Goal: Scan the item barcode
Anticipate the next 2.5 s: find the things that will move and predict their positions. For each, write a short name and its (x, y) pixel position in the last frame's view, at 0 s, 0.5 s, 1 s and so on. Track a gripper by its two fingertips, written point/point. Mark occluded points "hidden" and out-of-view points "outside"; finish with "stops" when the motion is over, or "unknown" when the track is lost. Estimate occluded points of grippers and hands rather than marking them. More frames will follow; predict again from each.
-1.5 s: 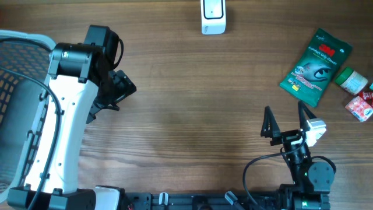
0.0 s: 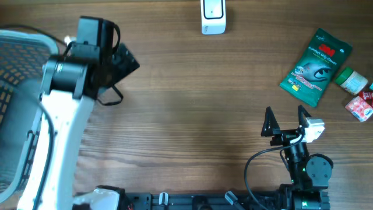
robot's left gripper: (100, 81)/(129, 61) (90, 80)/(125, 74) (102, 111)/(130, 108) (99, 113)/(127, 109) stops

